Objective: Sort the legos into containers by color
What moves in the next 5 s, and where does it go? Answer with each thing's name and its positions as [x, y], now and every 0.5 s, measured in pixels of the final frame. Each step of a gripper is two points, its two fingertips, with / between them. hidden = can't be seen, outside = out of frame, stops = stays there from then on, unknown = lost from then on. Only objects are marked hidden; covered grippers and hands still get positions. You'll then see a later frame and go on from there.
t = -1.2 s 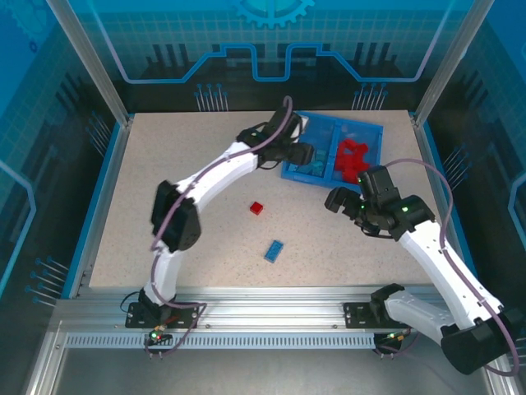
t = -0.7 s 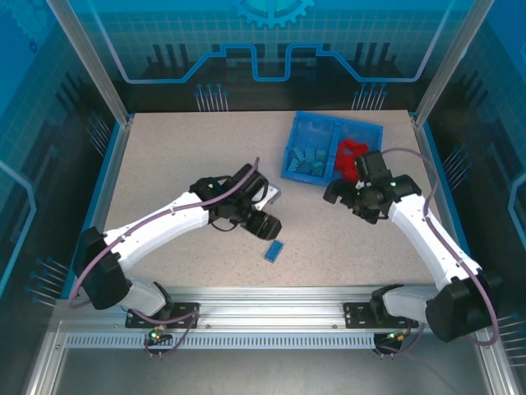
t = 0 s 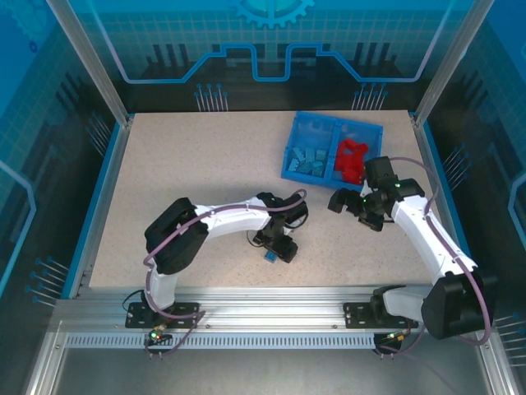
blue lego brick: [274, 251] [276, 242] hidden hidden hidden hidden hidden [316, 142] [316, 142] [316, 142] hidden
robot's left gripper: [267, 246]/[284, 258] [270, 244]/[277, 248] [305, 156]/[314, 158] [310, 142]/[318, 143] [312, 124]/[325, 125] [300, 108]/[316, 111] [219, 146]/[246, 157] [191, 197]/[222, 214] [194, 209]/[221, 231] [204, 202]/[230, 224] [223, 184]/[251, 204]
robot's right gripper: [334, 208]/[360, 221] [335, 216]/[362, 226] [332, 202]/[357, 211] [333, 182]/[360, 191] [330, 173]/[358, 181] [323, 174]/[351, 180] [265, 212]/[291, 203] [249, 210]/[269, 199] [254, 210]/[261, 206] [255, 203]/[261, 200] [323, 150]/[330, 151]

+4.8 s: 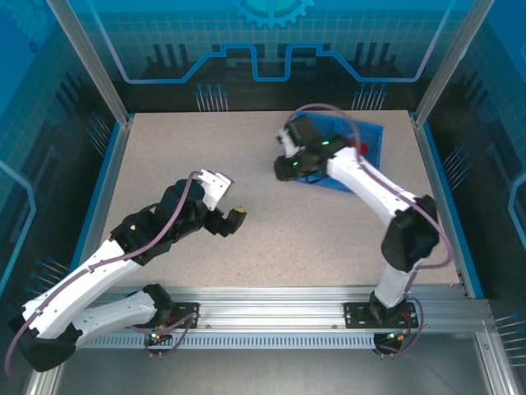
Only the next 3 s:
robot's left gripper: [213, 189]/[241, 209] [226, 185]/[254, 203] [218, 186]/[247, 201] [185, 191]/[216, 201] [173, 199]/[201, 202] [173, 186]/[199, 187] [174, 184]/[200, 185]
robot's right gripper: [279, 174]/[286, 172] [353, 147]/[360, 150] [348, 142]/[360, 148] [357, 171]/[379, 179] [347, 198]/[376, 199] [340, 185]/[367, 182] [340, 184]/[367, 180]

